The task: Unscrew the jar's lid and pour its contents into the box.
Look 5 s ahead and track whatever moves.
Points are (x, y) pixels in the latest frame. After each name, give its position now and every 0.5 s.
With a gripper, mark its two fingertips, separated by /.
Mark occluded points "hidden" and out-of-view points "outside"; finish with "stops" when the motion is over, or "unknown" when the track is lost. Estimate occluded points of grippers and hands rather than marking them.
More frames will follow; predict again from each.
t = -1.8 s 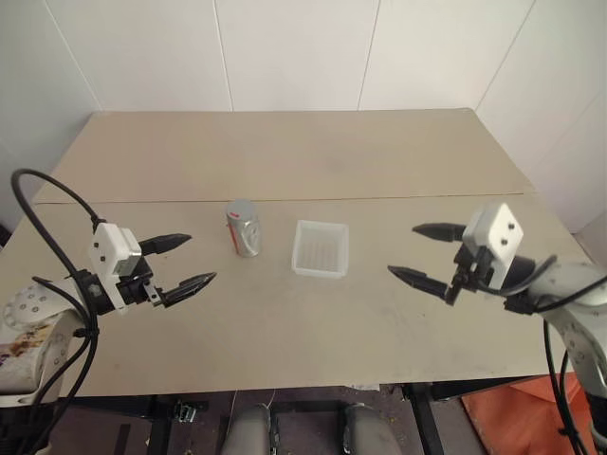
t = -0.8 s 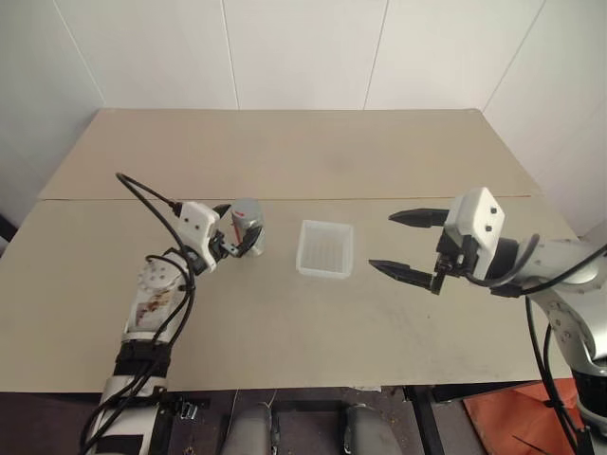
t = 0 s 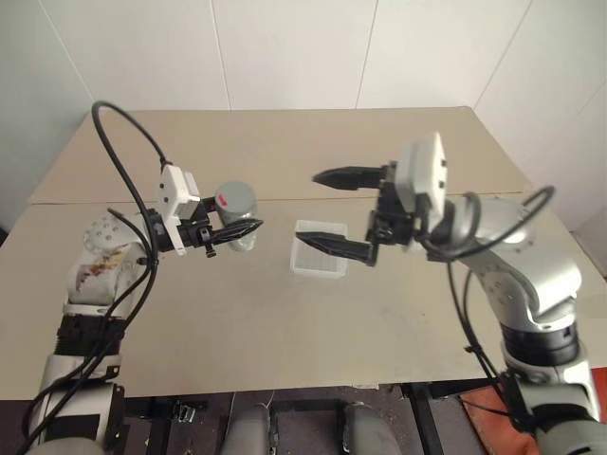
silver jar with red stripe: (238, 220) (272, 230) (280, 231) (280, 231) (278, 231) (273, 231) (267, 231) (263, 231) (273, 231) stops
grey lid with red mark: (234, 199) (268, 207) (276, 208) (276, 208) (274, 208) (269, 208) (264, 208) (259, 207) (268, 207) stops
left gripper: (247, 200)/(264, 221) (278, 212)/(295, 238) (285, 213)/(302, 240) (287, 214)/(303, 242) (285, 215)/(301, 243) (280, 213)/(295, 240) (274, 212)/(289, 238) (274, 211)/(286, 237) (283, 212)/(295, 238) stops
right gripper: (311, 179)/(294, 234) (275, 176)/(258, 224) (268, 185)/(254, 224) (258, 194)/(262, 230) (257, 193)/(262, 231) (261, 187)/(254, 226) (266, 182)/(247, 221) (301, 165)/(279, 205) (264, 169)/(242, 212) (259, 171)/(235, 213) (261, 173)/(237, 214)

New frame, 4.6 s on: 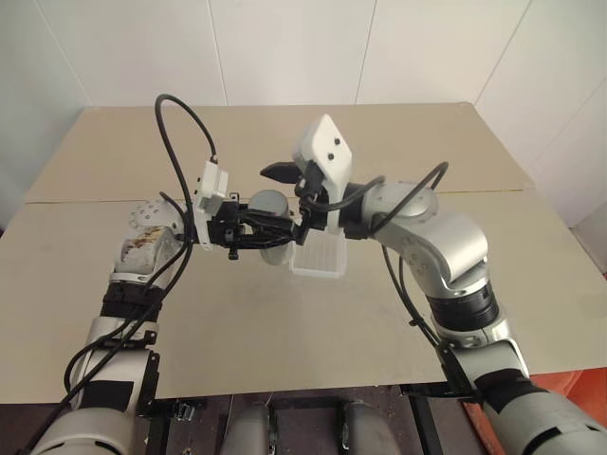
silver jar with red stripe: (272, 231) (270, 229) (253, 227) (264, 227) (267, 227) (263, 224) (261, 226) (265, 229) (267, 229) (268, 227) (272, 212)
grey lid with red mark: (267, 208) (267, 206) (249, 204) (260, 203) (263, 202) (258, 199) (256, 202) (261, 204) (262, 202) (347, 193) (379, 237)
left gripper: (283, 212)/(295, 238) (282, 210)/(293, 236) (269, 209)/(276, 234) (278, 209)/(288, 234) (283, 209)/(291, 234) (281, 206)/(287, 232) (281, 209)/(285, 234) (283, 211)/(288, 237) (284, 211)/(289, 238) (286, 210)/(291, 236) (283, 196)/(295, 218)
right gripper: (260, 173)/(236, 214) (261, 173)/(237, 214) (358, 145)/(327, 172) (299, 165)/(272, 203) (267, 174)/(240, 214) (278, 177)/(253, 217) (302, 180)/(278, 219) (275, 180)/(255, 221) (261, 183)/(245, 216) (348, 181)/(327, 200) (381, 227)/(359, 238)

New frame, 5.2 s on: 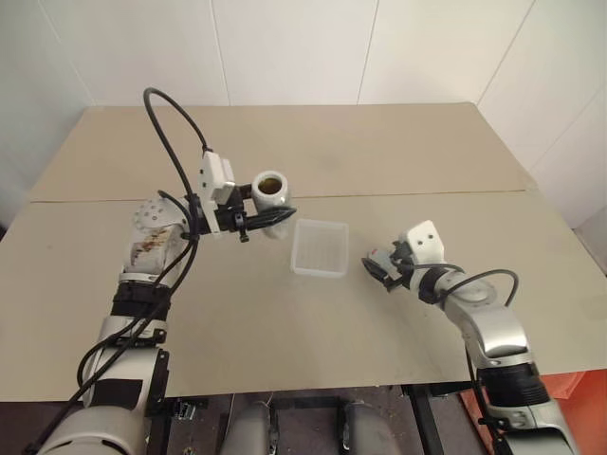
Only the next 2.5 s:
silver jar with red stripe: (273, 205) (305, 194) (328, 192) (290, 173) (253, 198) (245, 225)
left gripper: (282, 189)/(297, 209) (315, 191)/(326, 200) (341, 203)/(352, 197) (291, 167)/(310, 176) (244, 177)/(270, 193) (233, 206)/(266, 223)
right gripper: (382, 250)/(361, 259) (381, 217)/(355, 242) (370, 203)/(345, 233) (367, 202)/(342, 232) (368, 207)/(343, 235) (369, 211)/(344, 239)

